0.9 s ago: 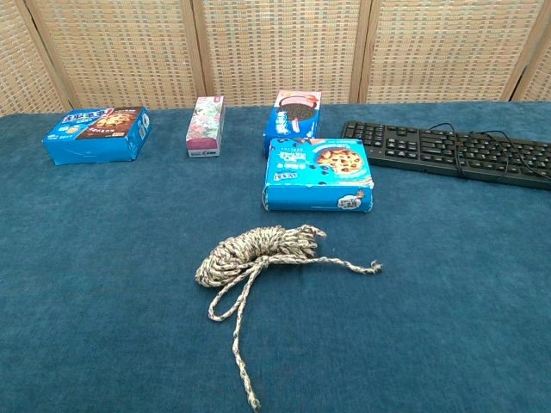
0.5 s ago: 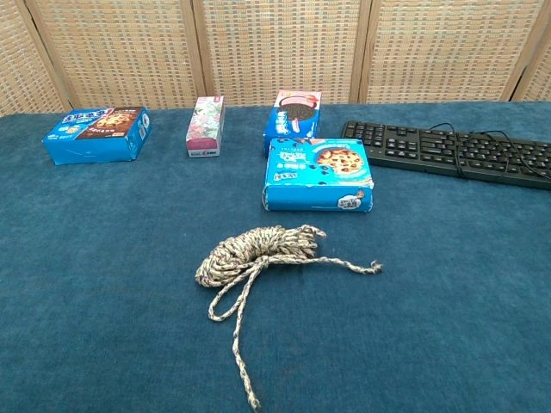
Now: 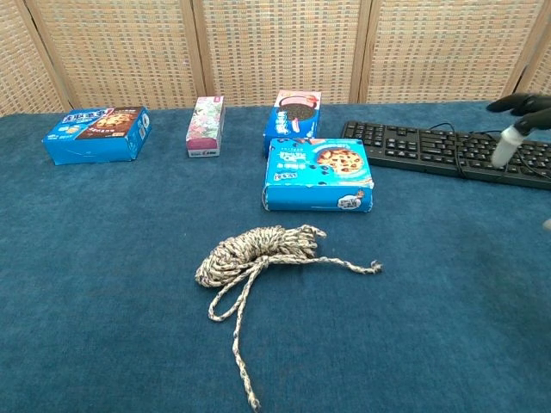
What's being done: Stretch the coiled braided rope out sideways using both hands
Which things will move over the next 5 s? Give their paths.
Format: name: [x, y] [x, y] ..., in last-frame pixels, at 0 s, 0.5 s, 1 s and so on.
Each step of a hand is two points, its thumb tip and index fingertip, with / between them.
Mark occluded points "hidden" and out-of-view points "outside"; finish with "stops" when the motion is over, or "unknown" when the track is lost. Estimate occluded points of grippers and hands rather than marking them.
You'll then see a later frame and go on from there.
left robot hand: outside outside outside outside outside outside outside [0, 254]/[48, 154] [67, 288]/[127, 221] [151, 318]/[197, 284] [209, 336]/[243, 317]
right robot hand: [545, 225]/[498, 164] [413, 267]/[385, 228] [369, 271]/[355, 247] [374, 273]/[364, 256] [365, 277]/[359, 264] [362, 278]/[362, 271] [360, 274]/[359, 269] [359, 269]/[360, 264] [361, 265]/[362, 260] stops

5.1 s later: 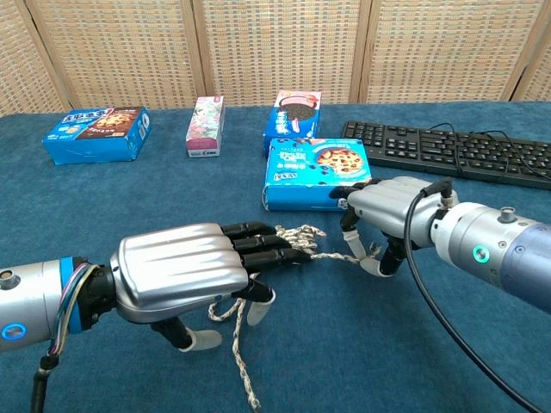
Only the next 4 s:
coiled braided rope: [257, 262] [257, 262] [257, 262] [257, 262] [258, 261] [260, 259] [257, 244] [232, 231] [225, 230]
left robot hand: [219, 339]/[251, 323] [226, 354]/[257, 341] [232, 365]/[257, 355] [234, 365]/[246, 360] [221, 346]/[227, 342] [188, 302]/[194, 296] [94, 234]/[98, 227] [27, 208]/[32, 202] [8, 218]/[48, 159]
right robot hand: [362, 262]/[362, 257] [359, 264]/[359, 259] [360, 266]/[361, 261] [361, 269]/[362, 264] [365, 265]/[365, 259] [370, 251]/[371, 245] [410, 232]/[410, 226] [480, 222]/[481, 217] [503, 231]/[469, 168]

